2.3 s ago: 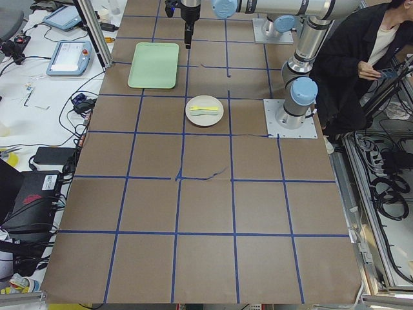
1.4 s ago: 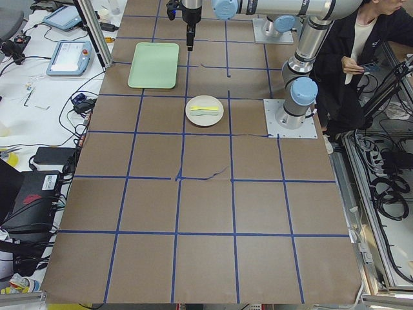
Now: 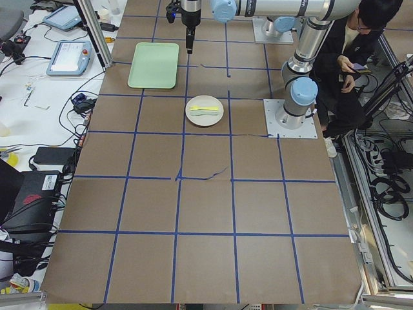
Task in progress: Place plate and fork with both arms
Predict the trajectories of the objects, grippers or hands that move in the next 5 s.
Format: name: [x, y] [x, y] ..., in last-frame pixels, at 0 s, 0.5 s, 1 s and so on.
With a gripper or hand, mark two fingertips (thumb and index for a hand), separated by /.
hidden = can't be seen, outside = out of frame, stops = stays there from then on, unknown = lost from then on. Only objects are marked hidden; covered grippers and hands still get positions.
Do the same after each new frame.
cream round plate: [205, 110] [205, 110] [205, 110] [205, 110] [191, 94] [178, 77] [168, 70] [160, 65] [152, 61] stops
yellow plastic fork: [204, 108] [204, 108] [204, 108] [204, 108] [191, 92] [178, 76] hidden hidden hidden hidden [152, 61]
pale green spoon: [204, 113] [204, 113] [204, 113] [204, 113] [191, 97] [178, 81] hidden hidden hidden hidden [153, 65]
right gripper: [189, 54]/[189, 50] [195, 90]/[195, 86] [202, 123]/[202, 119] [207, 131]/[207, 127] [192, 115]/[192, 111] [177, 98]/[177, 95] [166, 89]/[166, 85] [157, 81]/[157, 77] [148, 73]/[148, 70] [165, 64]/[165, 60] [182, 54]/[182, 50]
hand on the left: [354, 65]/[356, 72] [359, 65]/[361, 71] [365, 64]/[365, 71] [368, 58]/[368, 67] [370, 60]/[369, 70] [371, 62]/[370, 72] [373, 63]/[372, 73] [375, 63]/[374, 73] [377, 63]/[376, 74] [374, 65]/[375, 75] [372, 67]/[374, 76]
hand on the right: [345, 86]/[343, 92] [341, 92]/[340, 98] [338, 98]/[337, 103] [338, 104]/[336, 110] outside outside outside outside outside outside outside

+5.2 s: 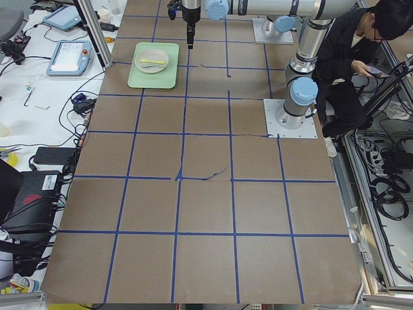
yellow plastic fork: [152, 61] [152, 61] [152, 61] [152, 61] [152, 61] [152, 61] [152, 61] [152, 58] [151, 55] [151, 52] [154, 47]
left gripper: outside [159, 33]/[159, 30] [157, 43]/[157, 39] [155, 55]/[155, 52] [157, 60]/[157, 56] [158, 62]/[158, 59] [158, 64]/[158, 61] [158, 61]/[158, 58] [158, 58]/[158, 55] [158, 55]/[158, 52] [159, 50]/[159, 47]

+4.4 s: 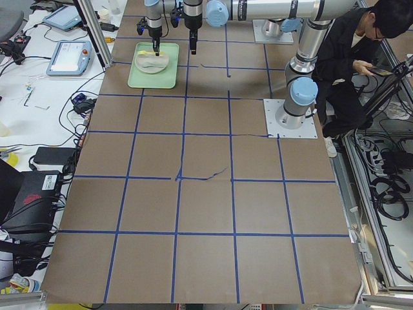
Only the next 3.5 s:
yellow plastic fork: [150, 53] [153, 48] [156, 44] [157, 46] [158, 47] stops
left gripper: [157, 56]/[157, 53] [159, 51]/[159, 48] [161, 46]/[161, 44] outside outside outside outside outside

